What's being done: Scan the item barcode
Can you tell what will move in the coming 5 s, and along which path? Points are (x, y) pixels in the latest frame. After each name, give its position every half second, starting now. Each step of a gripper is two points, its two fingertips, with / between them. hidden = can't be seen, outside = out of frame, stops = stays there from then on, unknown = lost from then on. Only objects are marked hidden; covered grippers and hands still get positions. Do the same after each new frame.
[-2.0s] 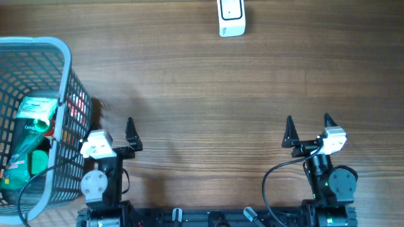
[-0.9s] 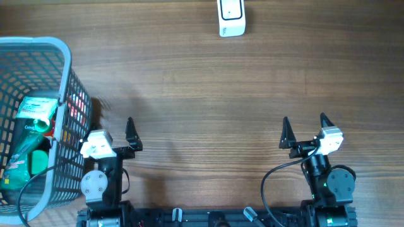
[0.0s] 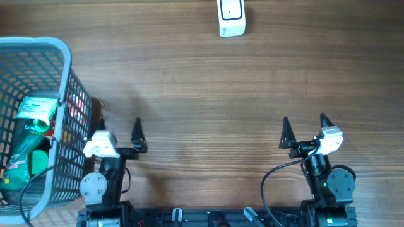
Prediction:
robot's left gripper: (106, 119)/(139, 119) (120, 113)/(151, 119) (119, 91)/(148, 90) (70, 71)/(105, 53) (16, 106)/(42, 71) (22, 120)/(43, 85) (31, 123)/(49, 90) (33, 125)/(50, 91) (28, 147)/(42, 113) (42, 141)/(50, 123) (43, 135)/(47, 126)

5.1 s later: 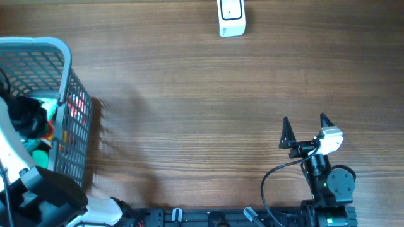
red sauce bottle with green cap: (45, 131) (29, 77) (98, 38) (187, 71) (213, 86) (223, 86) (226, 91) stops
robot's left gripper: (40, 134)/(44, 124) outside (89, 43)/(97, 34) (178, 66)/(189, 62) (209, 80)/(218, 79) (220, 81)/(230, 74) (221, 87)/(234, 77) (202, 79)/(230, 62) (36, 60)/(56, 17) (26, 111)/(14, 73) (66, 130)/(43, 108)

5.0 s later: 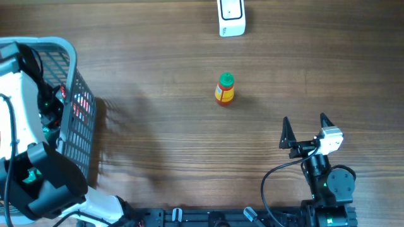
green 3M gloves packet: (32, 148) hidden hidden (25, 107) (12, 66) (44, 51) (111, 72) (178, 94) (201, 111) (192, 110) (192, 110)
robot's left gripper: (66, 130)/(43, 108) (74, 137)/(54, 119) (60, 142)/(46, 130) (40, 143)/(40, 142) outside (28, 29)/(28, 29) (164, 69)/(164, 69) (195, 89)/(195, 89) (195, 97)/(212, 101) (147, 46)/(184, 52) (25, 117)/(39, 77)

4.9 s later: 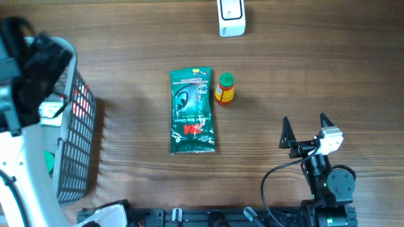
jar with green lid: (44, 163) (44, 163) hidden hidden (44, 163) (35, 151) (50, 61) hidden hidden hidden hidden
robot's left gripper: (30, 91)/(54, 55) (22, 167)/(15, 127) (45, 180)/(35, 149) (53, 179)/(44, 149) (59, 178)/(55, 159) (36, 162)/(33, 141) (53, 82)/(58, 57) (199, 89)/(220, 80) (228, 124)/(248, 122) (220, 123)/(241, 121) (212, 106)/(248, 103)

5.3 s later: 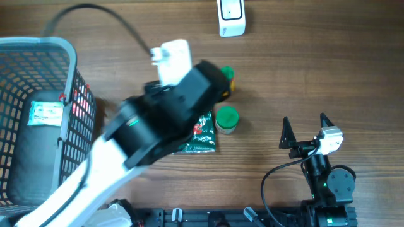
light teal wipes packet: (46, 113) (46, 113) (46, 113) (47, 113) (48, 113) (43, 103) (54, 60) (198, 46) (250, 93) (268, 113) (264, 114)
robot's left gripper: (165, 82)/(207, 73) (55, 87)/(95, 55) outside (38, 128)/(41, 97) (52, 130)/(56, 101) (52, 115)/(53, 114) (45, 56)/(46, 55) (222, 49)/(223, 50) (275, 105)/(276, 105) (260, 111)/(269, 114) (206, 60)/(220, 62)

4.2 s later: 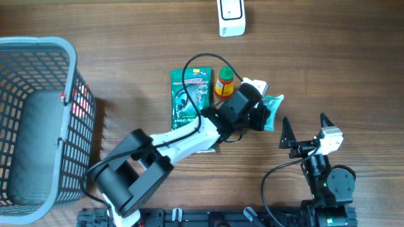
light teal wipes packet: (270, 112) (266, 114) (263, 115) stops
small red and white box: (80, 107) (80, 107) (80, 107) (80, 107) (80, 107) (90, 96) (107, 77) (124, 57) (243, 77) hidden (243, 95)
robot's left gripper: (265, 112)/(270, 113) (257, 97)/(265, 100) (115, 42)/(132, 36) (20, 112)/(23, 78) (62, 122)/(61, 96) (80, 124)/(80, 105) (53, 115)/(53, 114) (84, 58)/(84, 58) (252, 66)/(252, 66) (248, 91)/(249, 91) (234, 72)/(241, 71)

